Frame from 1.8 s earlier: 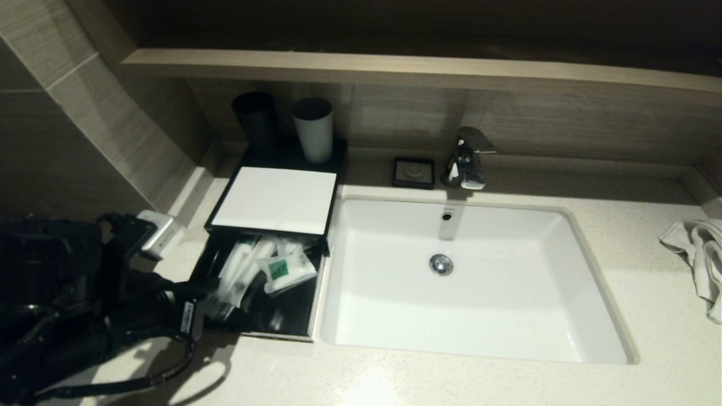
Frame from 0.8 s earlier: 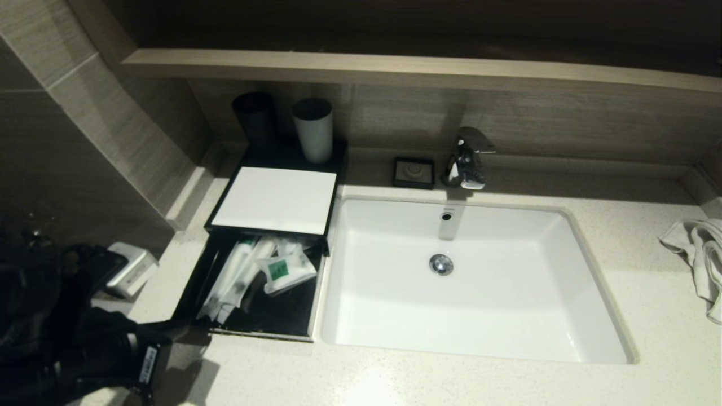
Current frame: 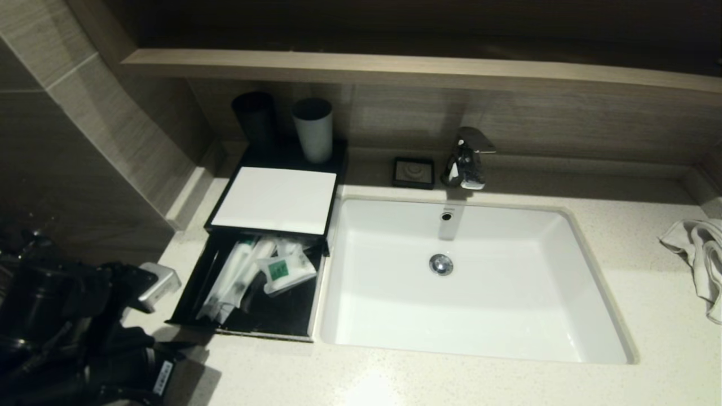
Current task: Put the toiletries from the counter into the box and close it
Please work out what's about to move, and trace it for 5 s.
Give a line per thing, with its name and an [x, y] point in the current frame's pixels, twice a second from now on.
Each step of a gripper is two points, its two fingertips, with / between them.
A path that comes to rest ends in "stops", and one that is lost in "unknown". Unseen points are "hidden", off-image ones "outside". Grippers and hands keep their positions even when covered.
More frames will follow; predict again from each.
black box drawer: [255, 283] [256, 281] [257, 278] [258, 275] [262, 262] [264, 252] [267, 242] [269, 236] [270, 231] [271, 226] [272, 222]
small packet with green label: [287, 270] [287, 268] [288, 266] [289, 263] [291, 251] [293, 243] [295, 234] [296, 229] hidden hidden hidden
long white toiletry packet: [227, 279] [228, 277] [228, 275] [230, 272] [233, 259] [237, 250] [241, 239] [243, 234] [245, 228] [247, 224] [248, 220]
long white toiletry packet: [245, 279] [246, 277] [246, 275] [248, 272] [250, 259] [254, 250] [256, 239] [259, 234] [261, 229] hidden hidden
robot's left gripper: [188, 346]/[189, 346] [192, 349]/[193, 350] [201, 339]/[203, 340] [214, 324]/[215, 325] [221, 309]/[222, 309] [228, 296]/[229, 296] [235, 283]/[237, 283] [239, 274]/[240, 274] [241, 268]/[242, 268] [245, 260]/[246, 260] [248, 253]/[250, 253]

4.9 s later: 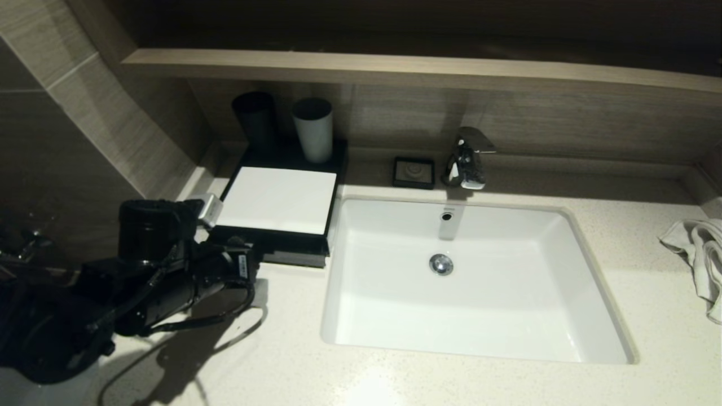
robot's left gripper: [248, 254]/[249, 254] [250, 252]/[252, 252] [253, 252]/[254, 252] [254, 250]/[255, 249] [254, 249]/[255, 249] [252, 245]/[254, 245] [250, 253]/[251, 253] [235, 252]/[237, 252] [203, 251]/[204, 251] [154, 251]/[156, 251] [101, 278]/[103, 278]

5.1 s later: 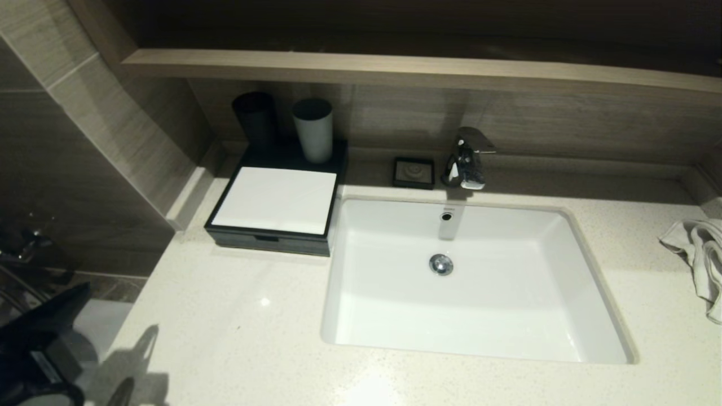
robot's left gripper: [82, 288]/[84, 288] [17, 329]/[20, 329] outside/[1, 363] outside outside outside outside outside outside stops

